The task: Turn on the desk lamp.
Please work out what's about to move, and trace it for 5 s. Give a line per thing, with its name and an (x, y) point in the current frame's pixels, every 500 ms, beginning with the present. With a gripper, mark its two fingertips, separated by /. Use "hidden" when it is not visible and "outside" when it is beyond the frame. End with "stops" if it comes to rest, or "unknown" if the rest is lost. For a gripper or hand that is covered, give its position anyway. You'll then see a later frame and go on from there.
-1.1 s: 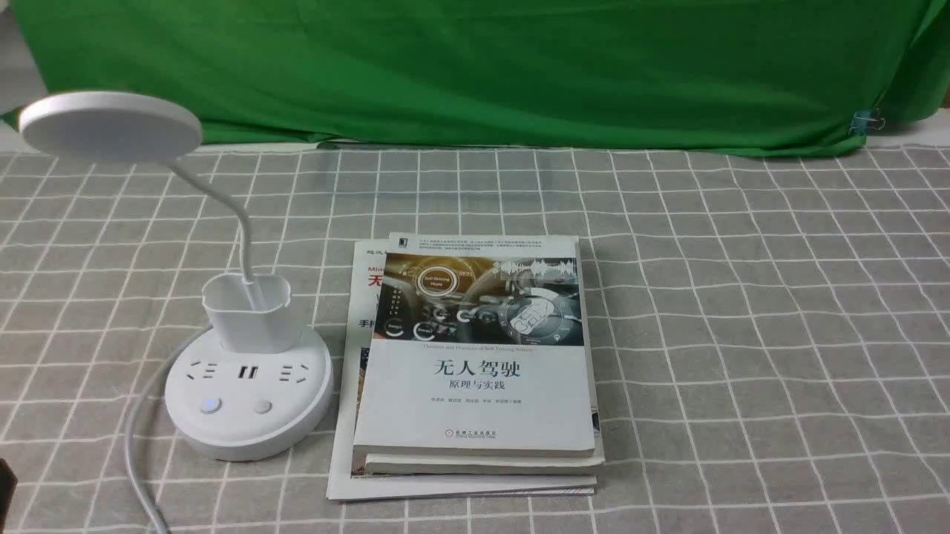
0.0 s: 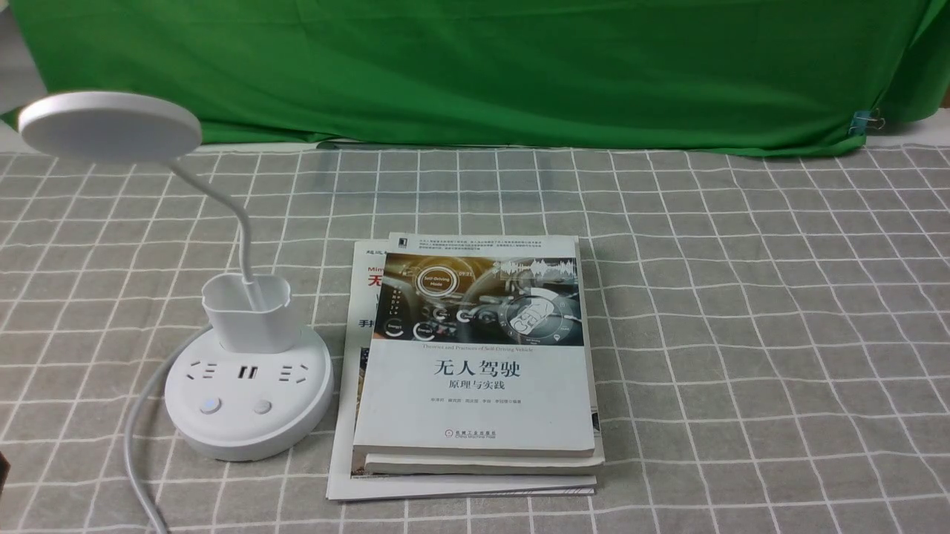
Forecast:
robot's left gripper: outside outside outside outside (151, 390)/(154, 390) (238, 390)/(240, 390) (262, 386)/(264, 387) (268, 390)/(270, 391) (269, 386)/(271, 387) (256, 386)/(259, 387) (258, 395)/(261, 396)

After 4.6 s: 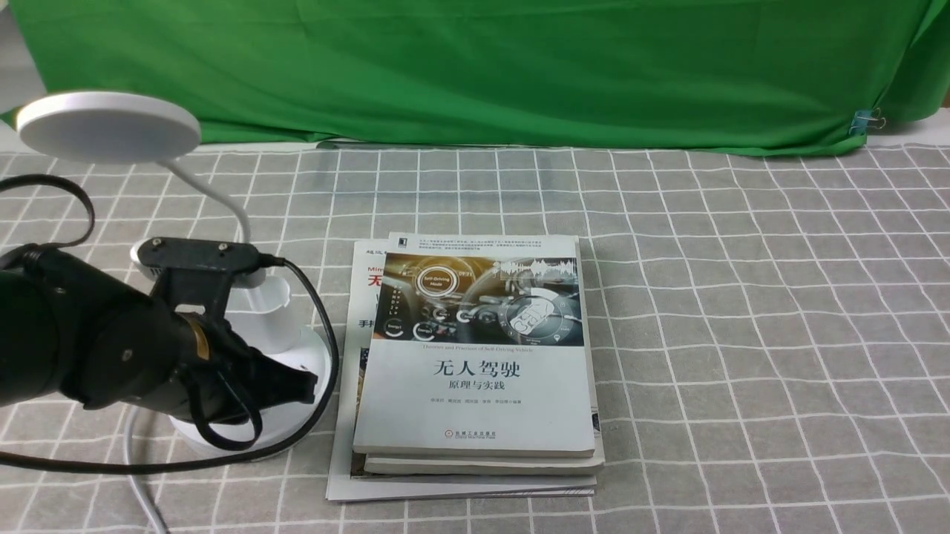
robot's left gripper: (255, 393)/(258, 394) (259, 396)/(261, 396) (259, 398)/(261, 398) (188, 426)/(191, 426) (55, 428)/(59, 429) outside outside outside stops

